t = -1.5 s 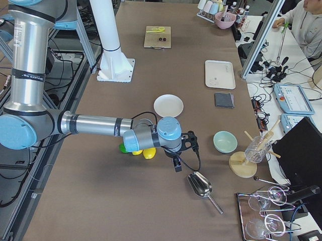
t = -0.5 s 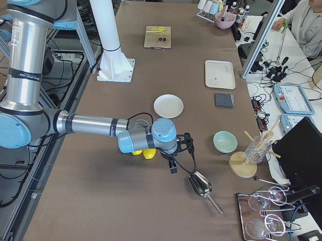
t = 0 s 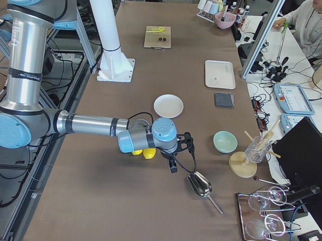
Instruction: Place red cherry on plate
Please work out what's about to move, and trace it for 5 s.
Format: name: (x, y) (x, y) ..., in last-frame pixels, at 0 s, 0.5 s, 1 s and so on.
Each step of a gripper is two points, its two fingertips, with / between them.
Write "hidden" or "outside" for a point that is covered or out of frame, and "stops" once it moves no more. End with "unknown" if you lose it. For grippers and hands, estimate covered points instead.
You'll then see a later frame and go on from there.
robot's right gripper: (169, 151)/(174, 168) (170, 151)/(174, 168) (170, 151)/(174, 168) (169, 151)/(173, 168) (169, 151)/(173, 168) (169, 151)/(173, 168) (168, 151)/(172, 168) (167, 145)/(171, 162) (168, 133)/(173, 149) (177, 117)/(180, 131) (181, 107)/(184, 120)

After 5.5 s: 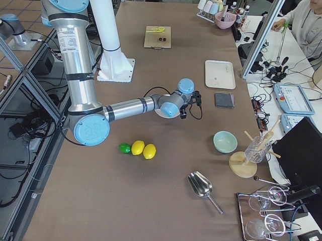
round white plate: (169, 106) (169, 105) (169, 101) (170, 89) (172, 77) (172, 69) (171, 69) stops
robot's left gripper: outside outside outside outside outside/(180, 2) (172, 16)/(173, 19) (167, 26)/(166, 29) (165, 35)/(164, 38) (164, 38)/(163, 40) stops
robot's right gripper: (179, 105)/(181, 116) (174, 109)/(176, 119) (174, 114)/(174, 116) (176, 107)/(176, 107) (175, 86)/(175, 87) (171, 77)/(171, 77) (168, 76)/(168, 76) (170, 73)/(169, 78) (172, 69)/(171, 80) (172, 72)/(171, 84) (172, 80)/(171, 93)

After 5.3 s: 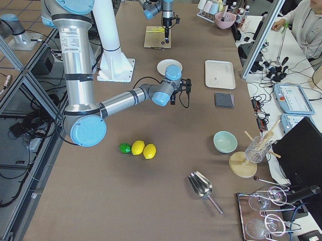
pair of dark red cherries: (165, 42) (167, 55) (167, 63) (168, 67) (169, 69) stops
robot's left gripper: (167, 42)/(167, 43) (170, 54)/(170, 54) (169, 63)/(169, 63) (170, 63)/(170, 64) (178, 46)/(177, 50) (186, 18)/(183, 23) outside/(181, 3) outside stops
robot's right gripper: (173, 90)/(173, 103) (172, 102)/(172, 115) (171, 108)/(172, 121) (171, 109)/(172, 122) (176, 114)/(177, 127) (180, 127)/(184, 141) (179, 138)/(184, 153) (178, 141)/(183, 156) (178, 140)/(183, 155) (177, 141)/(182, 157) (176, 142)/(180, 158)

